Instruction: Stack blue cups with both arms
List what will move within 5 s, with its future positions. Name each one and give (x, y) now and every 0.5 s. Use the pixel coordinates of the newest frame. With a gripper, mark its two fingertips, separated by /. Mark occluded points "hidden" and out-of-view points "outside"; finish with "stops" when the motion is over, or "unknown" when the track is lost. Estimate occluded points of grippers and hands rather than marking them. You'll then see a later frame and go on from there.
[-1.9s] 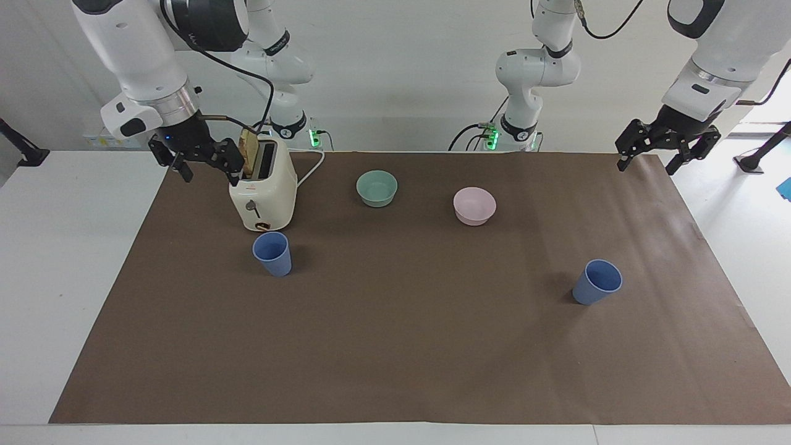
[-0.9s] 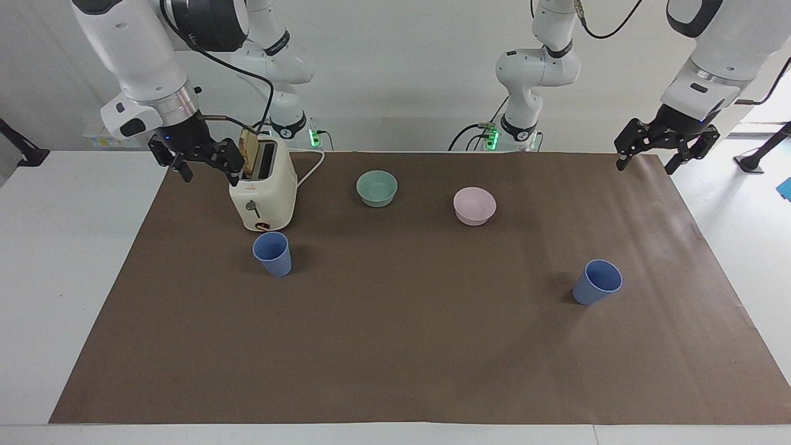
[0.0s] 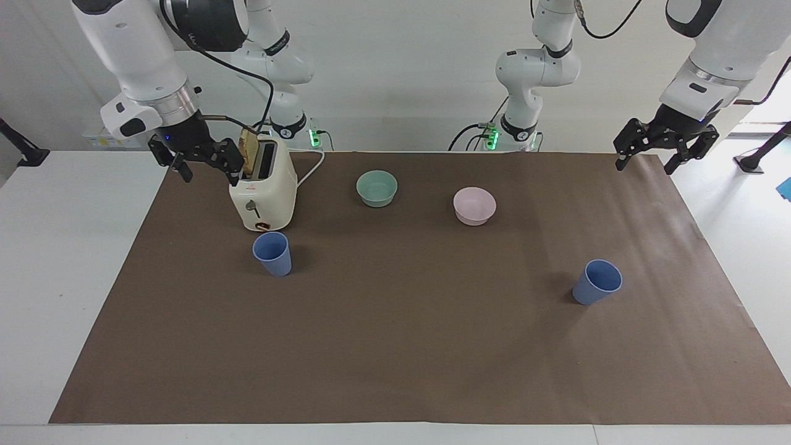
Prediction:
robot's left gripper: (622, 168)/(667, 171) (622, 168)/(667, 171) (622, 168)/(667, 171) (622, 168)/(667, 171) (622, 168)/(667, 171) (622, 168)/(667, 171) (622, 168)/(667, 171) (623, 168)/(668, 172) (624, 169)/(670, 172) (628, 176)/(675, 179) (628, 206)/(673, 208)

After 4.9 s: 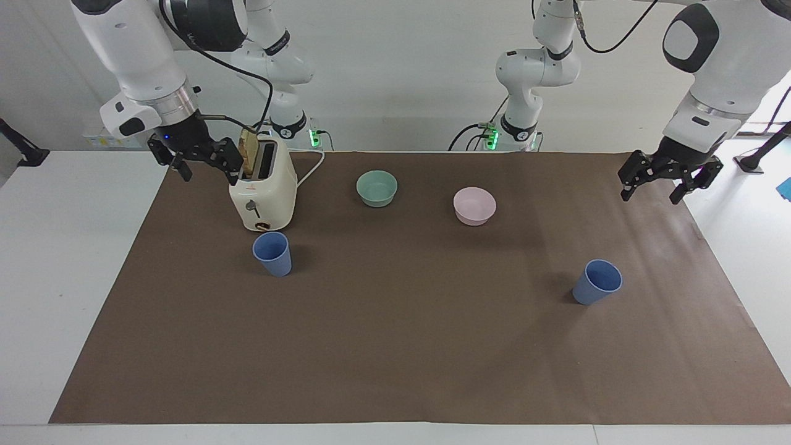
blue cup: (597, 282) (597, 282) (597, 282) (597, 282) (596, 281) (590, 278) (556, 274) (489, 266) (438, 256) stops
robot's left gripper: (627, 199)/(673, 201) (625, 231)/(666, 232) (614, 261)/(651, 262) (603, 276)/(636, 277) (602, 278)/(623, 278) (609, 279)/(611, 279) (578, 273)/(580, 273) (500, 264)/(502, 264) (451, 254)/(453, 254) (442, 251)/(458, 251) (463, 246)/(499, 247)
robot's right gripper: (190, 178)/(233, 182) (190, 178)/(233, 182) (189, 178)/(232, 183) (186, 178)/(229, 183) (186, 179)/(229, 183) (186, 179)/(229, 184) (186, 179)/(229, 184) (186, 179)/(228, 184) (183, 186)/(225, 191) (191, 202)/(232, 207) (213, 225)/(251, 229)

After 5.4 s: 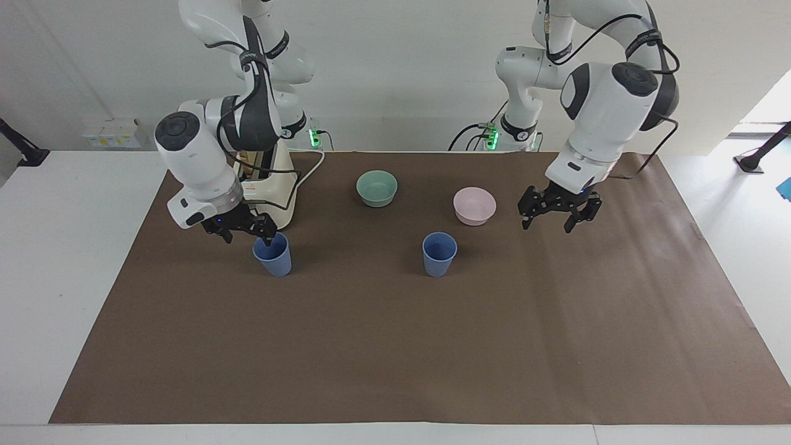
blue cup: (272, 253) (272, 253) (274, 255) (291, 248) (343, 237) (428, 226) (450, 226) (443, 235) (441, 240) (438, 247) (438, 248)
robot's left gripper: (529, 227)/(568, 230) (594, 191)/(638, 196) (619, 176)/(664, 180) (621, 173)/(666, 177) (620, 169)/(665, 173) stops
robot's right gripper: (234, 242)/(269, 245) (245, 250)/(273, 253) (262, 254)/(264, 254) (282, 240)/(283, 240) (343, 236)/(345, 236) (423, 216)/(424, 216) (432, 223)/(433, 223) (424, 232)/(426, 232) (423, 234)/(425, 234) (418, 239)/(430, 240) (401, 233)/(437, 237)

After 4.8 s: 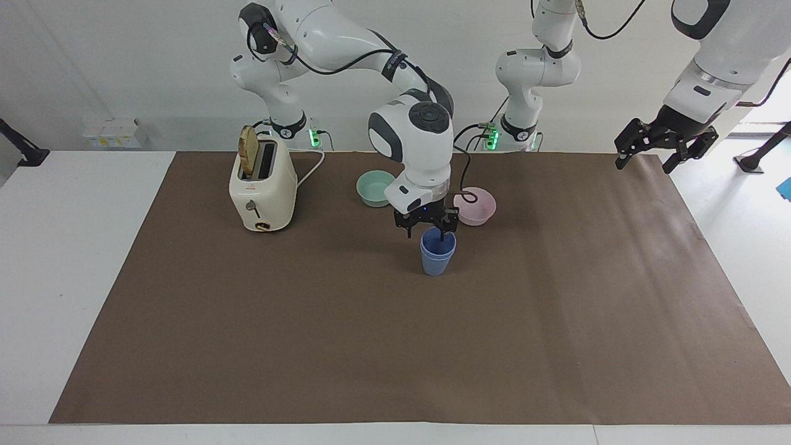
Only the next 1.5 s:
robot's right gripper: (410, 235)/(440, 239) (351, 224)/(391, 230) (269, 200)/(312, 207) (236, 171)/(282, 175)

